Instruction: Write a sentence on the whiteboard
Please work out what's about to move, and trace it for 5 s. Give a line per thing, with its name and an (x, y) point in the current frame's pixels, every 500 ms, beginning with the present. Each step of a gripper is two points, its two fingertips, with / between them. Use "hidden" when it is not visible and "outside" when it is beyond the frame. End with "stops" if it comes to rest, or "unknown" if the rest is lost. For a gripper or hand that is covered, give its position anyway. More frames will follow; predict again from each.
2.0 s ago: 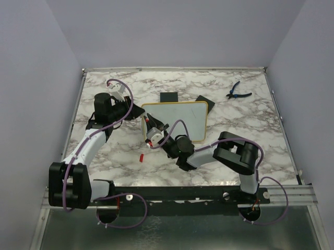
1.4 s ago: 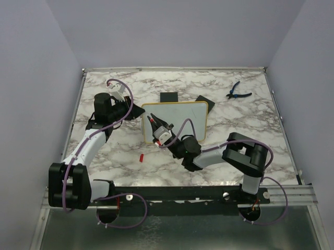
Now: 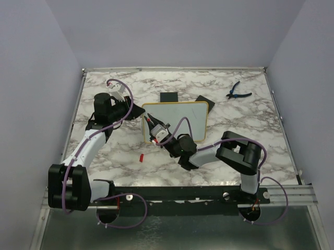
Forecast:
robot's right gripper: (146, 114)/(146, 114) (145, 114)/(146, 113) (146, 116)/(147, 115) (146, 116)/(147, 115) (145, 118)/(146, 117) (143, 117)/(144, 117) (143, 117)/(144, 117) (148, 123)/(149, 122) (149, 120)/(149, 119) (150, 117)/(150, 116) (150, 117)/(151, 117)

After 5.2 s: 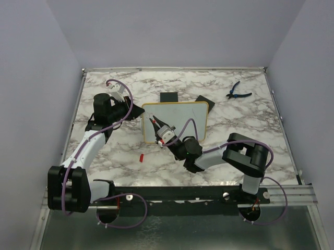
robot's right gripper: (151, 117)/(151, 117) (151, 117)/(151, 116) (153, 119)/(153, 119) (159, 121)/(159, 120) (162, 117)/(163, 117) (155, 115)/(156, 115) (155, 115)/(155, 114) (150, 115)/(151, 114) (150, 116)/(151, 115) (148, 115)/(149, 115) (150, 120)/(150, 119)

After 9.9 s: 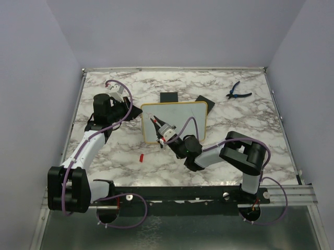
red marker: (156, 121) (161, 120) (159, 120) (157, 120) (157, 120) (157, 120) (157, 122) (157, 123) (162, 123) (164, 123) (165, 123)
robot's right gripper: (153, 116)/(153, 116) (156, 116)/(157, 115) (154, 115)/(155, 114) (153, 116)/(154, 116) (153, 115)/(154, 115) (153, 115)/(154, 114) (154, 117)/(155, 116) (153, 118)/(154, 117) (157, 119)/(157, 118) stops

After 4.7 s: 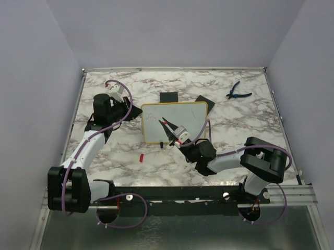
red marker: (165, 123) (164, 123) (163, 119) (163, 118) (163, 116) (162, 116) (163, 118) (164, 119) stops
robot's right gripper: (160, 119)/(161, 118) (159, 119)/(160, 118) (158, 114)/(159, 113) (159, 113)/(160, 112) (160, 111)/(161, 110) (158, 110)/(159, 110) (160, 114)/(161, 114) (160, 115)/(161, 115) (160, 116)/(161, 115) stops

